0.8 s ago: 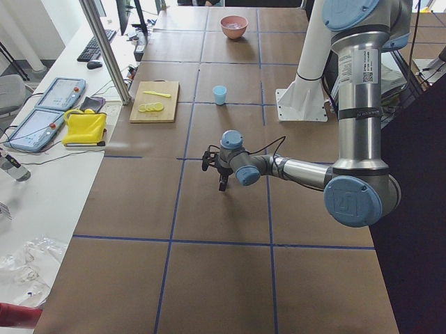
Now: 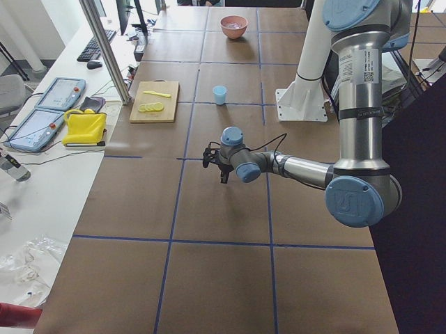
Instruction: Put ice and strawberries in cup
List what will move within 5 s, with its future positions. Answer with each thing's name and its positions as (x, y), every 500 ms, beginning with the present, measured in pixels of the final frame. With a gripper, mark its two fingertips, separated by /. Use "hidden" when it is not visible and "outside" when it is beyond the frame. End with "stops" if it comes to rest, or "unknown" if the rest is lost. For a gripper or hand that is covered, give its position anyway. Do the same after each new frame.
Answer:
black robot gripper: (224, 183)/(224, 182) (225, 164)/(226, 163) (223, 139)/(224, 138) (222, 114)/(223, 112) (221, 91)/(222, 90) (223, 90)/(224, 87) (223, 95)/(225, 91) (220, 108)/(222, 104) (206, 151)/(209, 148) (192, 194)/(197, 192) (189, 222)/(195, 219)

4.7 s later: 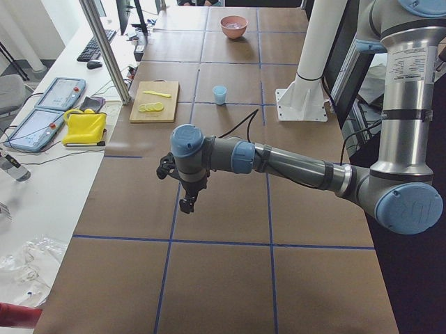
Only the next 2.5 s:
black robot gripper: (185, 213)/(192, 211) (192, 229)/(197, 226) (198, 245)/(203, 240) (202, 254)/(206, 248) stops

